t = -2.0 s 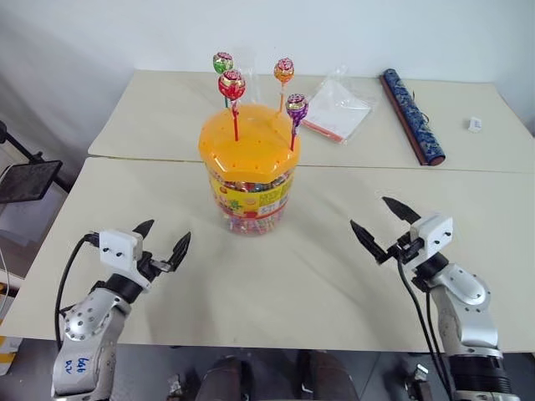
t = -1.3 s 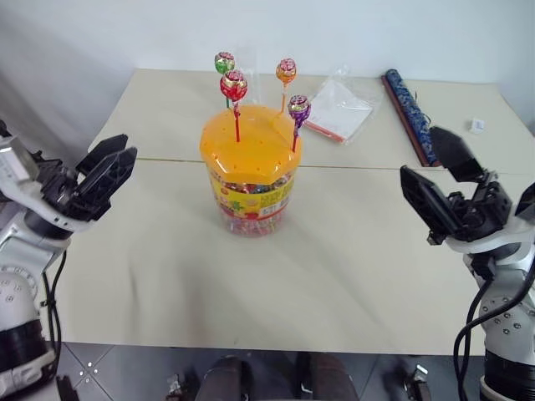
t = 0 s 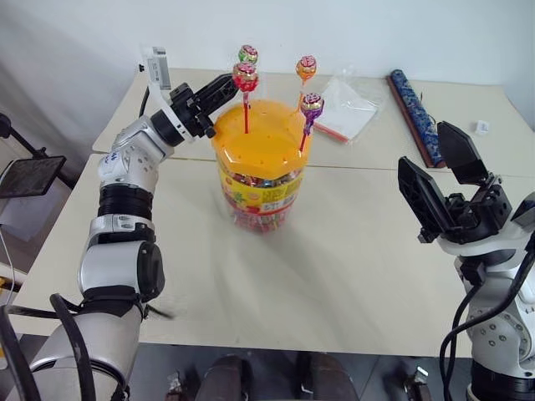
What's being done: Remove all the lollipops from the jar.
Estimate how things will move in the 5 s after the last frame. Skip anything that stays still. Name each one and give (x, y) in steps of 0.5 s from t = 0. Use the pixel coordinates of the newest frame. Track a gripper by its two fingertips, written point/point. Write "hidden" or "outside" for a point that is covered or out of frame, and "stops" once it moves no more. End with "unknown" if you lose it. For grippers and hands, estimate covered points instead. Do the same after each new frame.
green lollipop: (247, 68) (247, 67) (247, 65) (213, 113) (162, 207) (140, 257) (158, 248) (176, 240) (166, 244) (176, 241) (175, 241)
red lollipop: (246, 92) (247, 94) (247, 96) (247, 93) (246, 94) (245, 94) (243, 94) (241, 94) (140, 22) (89, 263) (107, 272)
purple lollipop: (309, 117) (310, 120) (310, 122) (306, 120) (305, 120) (303, 119) (303, 119) (303, 119) (286, 120) (303, 120) (300, 120)
orange lollipop: (304, 79) (306, 80) (308, 82) (307, 81) (305, 83) (304, 83) (304, 82) (303, 81) (287, 81) (304, 84) (303, 84)
left gripper: (234, 74)/(240, 81) (239, 74)/(244, 81) (245, 74)/(248, 82) (208, 122)/(215, 129) (152, 215)/(161, 220) (132, 250)/(147, 258) (194, 176)/(203, 186) (256, 102)/(260, 114) (150, 12)/(155, 17) (97, 269)/(103, 272) (115, 229)/(121, 240)
right gripper: (440, 122)/(401, 157) (435, 122)/(397, 159) (430, 121)/(393, 162) (401, 150)/(377, 196) (356, 198)/(353, 252) (342, 217)/(345, 275) (385, 176)/(370, 229) (428, 134)/(395, 183) (388, 119)/(364, 183) (309, 211)/(320, 277) (304, 180)/(300, 232)

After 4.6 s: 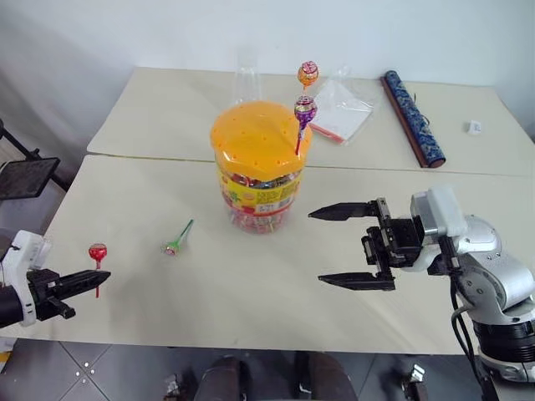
green lollipop: (176, 240) (174, 241) (172, 242) (171, 243) (169, 243) (165, 245) (165, 245) (165, 245) (166, 244) (169, 243) (171, 242)
red lollipop: (98, 266) (109, 274) (120, 282) (119, 284) (116, 285) (112, 288) (112, 288) (112, 288) (113, 287) (116, 285) (117, 284)
purple lollipop: (303, 120) (299, 120) (295, 119) (328, 158) (369, 207) (400, 244) (384, 235) (369, 226) stops
orange lollipop: (306, 84) (302, 84) (298, 83) (293, 82) (288, 82) (283, 81) (283, 80) (283, 80) (317, 107) (372, 149) (408, 204)
left gripper: (105, 271)/(111, 273) (118, 219)/(123, 232) (130, 167)/(135, 191) (155, 170)/(161, 201) (172, 186)/(177, 220) (181, 200)/(186, 236) (162, 172)/(170, 201) (143, 143)/(154, 166) (154, 153)/(163, 177) (177, 178)/(183, 207) (197, 204)/(200, 238)
right gripper: (308, 216)/(318, 277) (303, 171)/(296, 221) (298, 126)/(274, 165) (331, 164)/(310, 189) (375, 211)/(364, 227) (402, 242)/(397, 256) (348, 177)/(343, 187) (293, 112)/(288, 118) (315, 119)/(310, 125) (370, 153)/(367, 158) (411, 202)/(406, 208)

